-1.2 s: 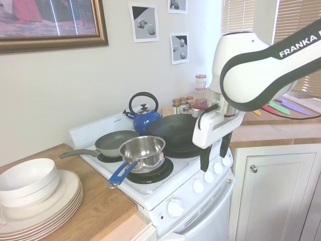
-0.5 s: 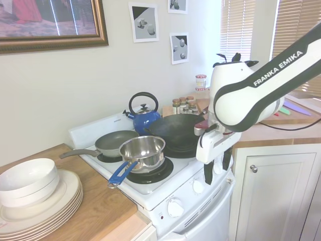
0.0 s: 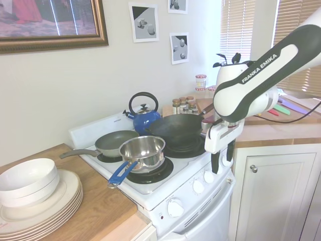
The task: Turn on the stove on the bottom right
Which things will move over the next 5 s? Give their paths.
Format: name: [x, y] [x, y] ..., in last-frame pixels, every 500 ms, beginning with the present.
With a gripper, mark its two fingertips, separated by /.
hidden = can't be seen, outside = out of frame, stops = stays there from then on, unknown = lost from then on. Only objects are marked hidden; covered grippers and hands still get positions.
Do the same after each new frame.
robot gripper: [215, 173]/[229, 161] [222, 166]/[231, 159] [225, 163]/[232, 158] [228, 161]/[233, 158] [231, 158]/[233, 157] [230, 157]/[232, 156] [228, 157]/[231, 155] [227, 156]/[229, 155] [225, 158]/[228, 156] [222, 162]/[226, 160] [223, 166]/[225, 164]

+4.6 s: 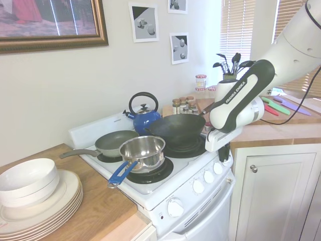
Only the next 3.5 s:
robot gripper: [222, 162]/[227, 160] [223, 167]/[225, 165] [227, 171]/[228, 169] [228, 166]/[229, 164] [230, 163]/[232, 161] [236, 168]/[240, 164] [238, 176]/[247, 167] [235, 178]/[247, 165]

